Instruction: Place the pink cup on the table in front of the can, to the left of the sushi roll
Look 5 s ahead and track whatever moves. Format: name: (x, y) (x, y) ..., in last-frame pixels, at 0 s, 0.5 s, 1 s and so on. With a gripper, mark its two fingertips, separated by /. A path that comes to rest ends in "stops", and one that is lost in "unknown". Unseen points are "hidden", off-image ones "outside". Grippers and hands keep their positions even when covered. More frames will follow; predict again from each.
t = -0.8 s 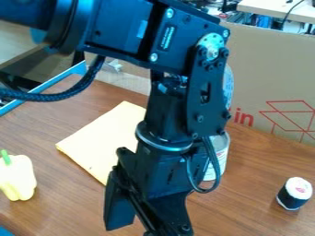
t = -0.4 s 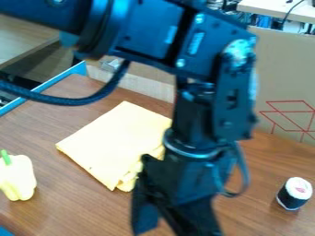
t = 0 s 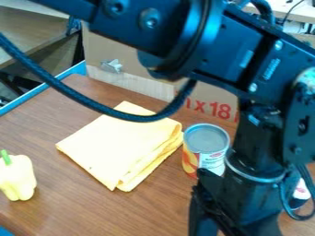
pink plastic cup: hidden hidden hidden hidden hidden hidden (236, 227) (235, 213) (233, 199) stops
black robot gripper: (205, 234)/(258, 234) outside outside outside outside outside (216, 212)/(228, 219) (216, 200)/(228, 205) (216, 189)/(228, 192) (213, 180)/(233, 192) (190, 165)/(222, 192)

